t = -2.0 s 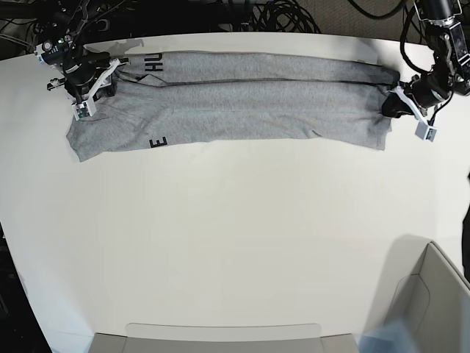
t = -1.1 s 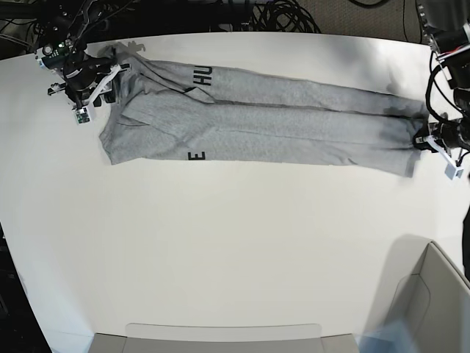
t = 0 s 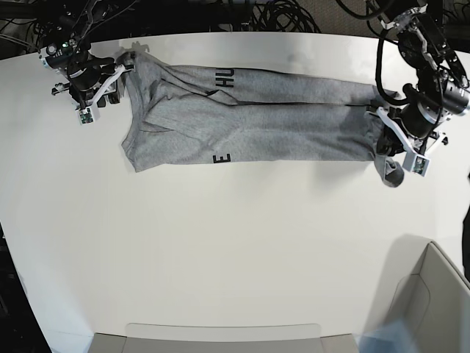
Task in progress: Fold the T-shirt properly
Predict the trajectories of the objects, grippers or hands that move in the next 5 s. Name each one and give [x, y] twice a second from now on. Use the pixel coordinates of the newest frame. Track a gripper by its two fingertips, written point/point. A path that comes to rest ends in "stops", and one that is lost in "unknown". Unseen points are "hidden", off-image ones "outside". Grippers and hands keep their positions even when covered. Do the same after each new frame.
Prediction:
grey T-shirt with black lettering: [258, 118] [243, 117] [239, 116] [238, 116] [238, 116] [238, 116] [238, 116] [238, 116] [239, 116] [234, 119] [225, 126]
robot's left gripper: [384, 143]/[381, 142] [318, 134]/[315, 132] [296, 128]/[293, 126] [291, 131]/[282, 125] [289, 136]/[280, 131] [319, 111]/[311, 107] [318, 109]/[310, 105] [318, 108]/[309, 105] [317, 105]/[309, 102] [317, 102]/[309, 99] [318, 100]/[310, 97]
robot's right gripper: [114, 101]/[103, 103] [115, 101]/[104, 103] [115, 101]/[104, 103] [115, 101]/[104, 103] [115, 101]/[104, 103] [117, 131]/[104, 134] [130, 120]/[111, 123] [139, 110]/[125, 110] [165, 111]/[152, 112] [177, 112]/[171, 113] [127, 134]/[125, 134]

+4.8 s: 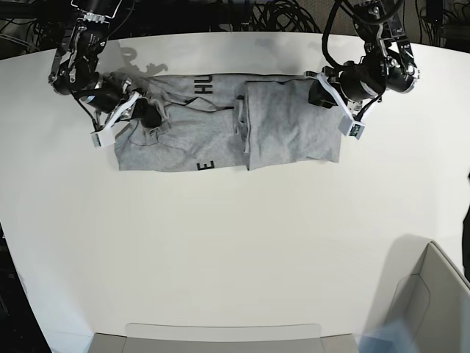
grey T-shirt with black lettering: [226, 122] [223, 131] [219, 140] [228, 141] [236, 141] [241, 139] [244, 138] stops
robot's left gripper: [317, 100]/[309, 97] [328, 100]/[320, 97] [343, 97]/[335, 93] [345, 97]/[337, 93] [343, 97]/[336, 94] [343, 97]/[336, 93] [345, 97]/[337, 94] [343, 97]/[335, 94] [344, 97]/[336, 94] [343, 98]/[336, 95] [305, 140]/[305, 140]
robot's right gripper: [151, 126]/[148, 126] [116, 150]/[112, 150] [187, 155]/[182, 155] [222, 154]/[218, 155] [251, 147]/[247, 149] [285, 122]/[271, 136] [315, 125]/[305, 137] [219, 161]/[219, 161] [253, 170]/[252, 170] [277, 186]/[277, 186] [191, 176]/[191, 176]

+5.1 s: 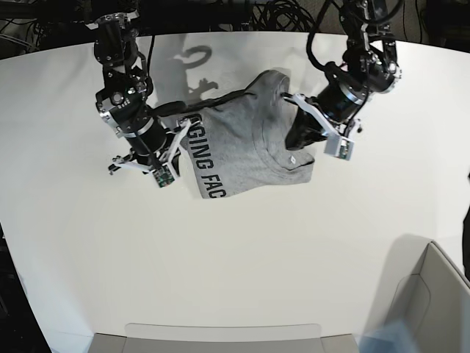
grey T-shirt with black lettering: [247, 139] [247, 141] [249, 164] [253, 183] [256, 185] [261, 185] [269, 185] [275, 188] [290, 196] [311, 201] [356, 192]
robot's left gripper: [284, 140]/[283, 140] [259, 94]/[258, 93] [285, 139]/[284, 139] [302, 214]/[302, 214] [246, 142]/[245, 141] [304, 137]/[303, 137] [314, 163]/[314, 163] [257, 183]/[257, 183] [262, 168]/[261, 169] [335, 162]/[335, 162] [376, 156]/[376, 156]
robot's right gripper: [174, 176]/[174, 176] [172, 149]/[172, 150] [205, 119]/[205, 119] [196, 131]/[196, 131] [155, 184]/[154, 184] [210, 166]/[210, 166] [185, 166]/[184, 166] [130, 150]/[130, 150] [129, 148]/[128, 148] [130, 147]/[130, 147] [138, 146]/[138, 146]

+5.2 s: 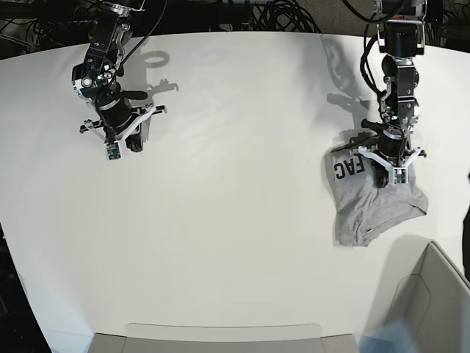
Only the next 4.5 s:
grey T-shirt with black lettering: [375, 189] [371, 171] stops
robot's left gripper: [372, 160]/[372, 160] [390, 179]/[389, 179] [358, 79]/[357, 79] [356, 3]/[355, 3] outside outside outside outside outside outside
robot's right gripper: [137, 151]/[136, 151] [141, 157]/[141, 157] [152, 89]/[152, 89] [144, 42]/[143, 42] [154, 33]/[154, 34] outside outside outside outside outside

